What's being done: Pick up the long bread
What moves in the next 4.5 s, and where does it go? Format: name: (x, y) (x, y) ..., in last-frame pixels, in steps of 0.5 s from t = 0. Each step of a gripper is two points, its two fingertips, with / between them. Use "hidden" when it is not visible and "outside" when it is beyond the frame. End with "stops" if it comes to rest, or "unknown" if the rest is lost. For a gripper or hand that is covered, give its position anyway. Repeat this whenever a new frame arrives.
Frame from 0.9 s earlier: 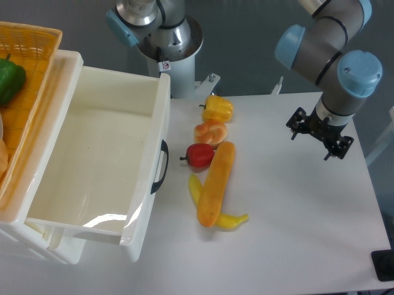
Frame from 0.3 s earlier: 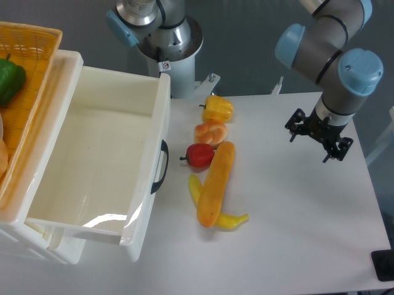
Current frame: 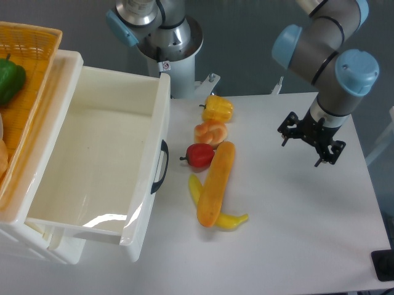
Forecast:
long bread: (216, 184) (216, 184) (216, 184) (216, 184) (219, 185) (224, 189) (230, 192) (252, 187) (287, 177) (323, 166)
gripper: (316, 162)/(286, 143) (291, 173)/(262, 155) (258, 182)/(231, 164) (240, 186)/(213, 169) (230, 188)/(205, 171) (222, 188)/(205, 177) (220, 184)/(220, 184) (252, 191)/(251, 190) (305, 171)/(305, 171) (342, 155)/(342, 155)

